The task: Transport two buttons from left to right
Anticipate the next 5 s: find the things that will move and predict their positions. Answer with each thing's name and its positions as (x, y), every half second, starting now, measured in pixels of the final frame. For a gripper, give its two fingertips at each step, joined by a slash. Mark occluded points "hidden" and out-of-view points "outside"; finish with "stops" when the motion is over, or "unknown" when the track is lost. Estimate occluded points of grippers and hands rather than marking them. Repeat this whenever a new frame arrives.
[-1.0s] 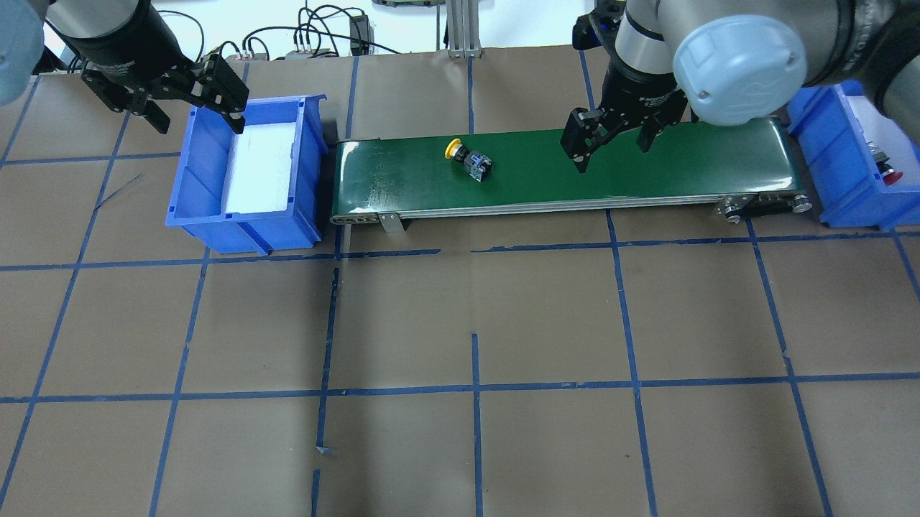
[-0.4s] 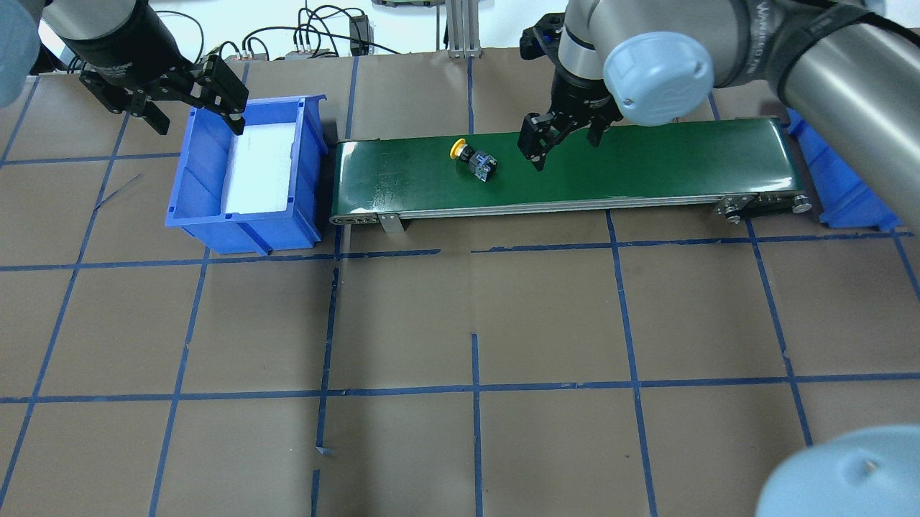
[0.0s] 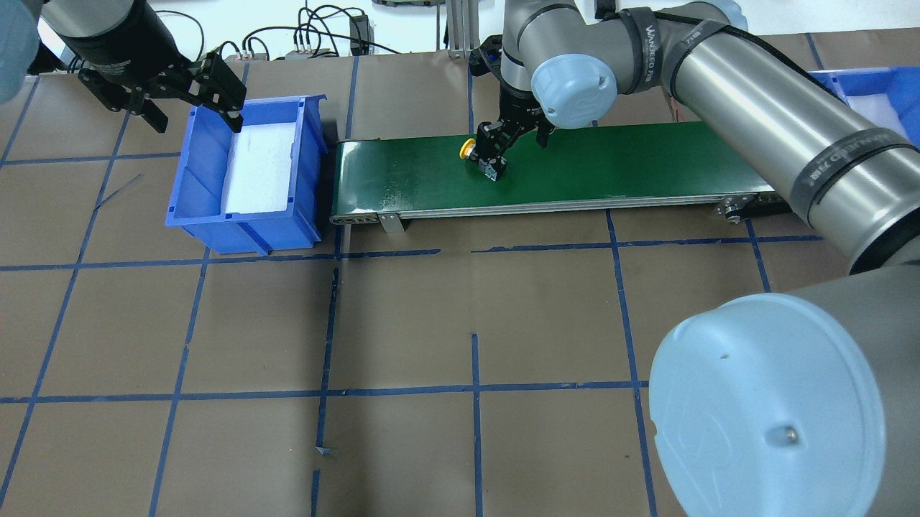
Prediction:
yellow-capped push button: (483, 158) (492, 158) (499, 158) (506, 158) (520, 154) (593, 120) (716, 107) (839, 94) (894, 86) (890, 86) (872, 94)
robot's left gripper: (170, 128)/(239, 127) (157, 126)/(225, 124) (163, 134)/(229, 132) (168, 136)/(232, 134) (170, 136)/(234, 134) (171, 137)/(235, 135) (176, 142)/(239, 140) (179, 139)/(242, 137) (178, 141)/(240, 141) (178, 141)/(240, 141) (190, 141)/(252, 142)
robot's right gripper: (498, 167)/(542, 145) (492, 173)/(534, 151) (491, 177)/(531, 157) (501, 176)/(529, 161) (535, 158)/(550, 150) (630, 121)/(647, 115) (768, 106)/(786, 100) (880, 113)/(898, 105) outside (901, 100)/(918, 93) (886, 105)/(901, 99)

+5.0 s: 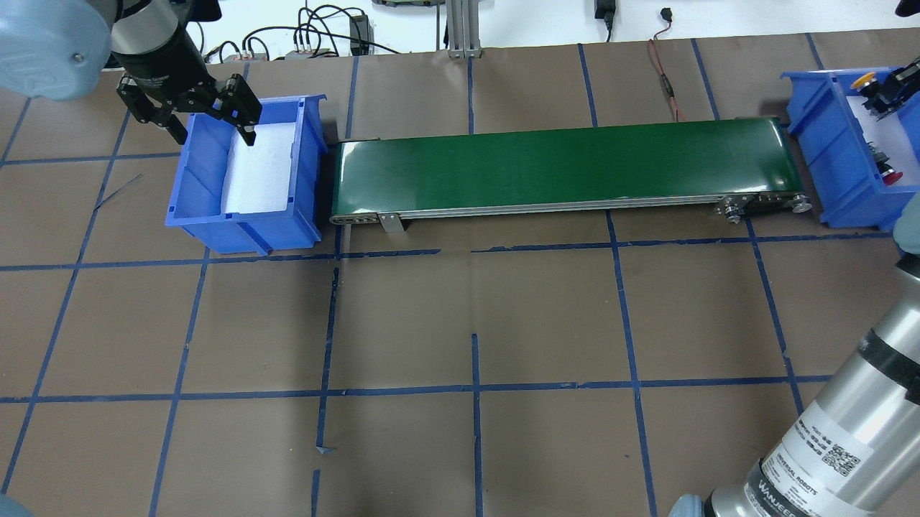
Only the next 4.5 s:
yellow-capped push button: (873, 93) (867, 103) (866, 109) (868, 116) stops
robot's left gripper: (188, 140)/(251, 141) (215, 140)/(277, 145) (203, 138)/(269, 146) (205, 137)/(271, 144) (209, 140)/(275, 146) (211, 139)/(276, 146) (207, 135)/(272, 142) stops
robot's right gripper: (886, 105)/(902, 99) (876, 114)/(891, 108) (879, 117)/(893, 111) (877, 120)/(898, 112) (882, 110)/(909, 100) (887, 64)/(916, 51) (754, 21)/(786, 6) (643, 41)/(689, 31) (633, 112)/(698, 107) (649, 159)/(722, 153)

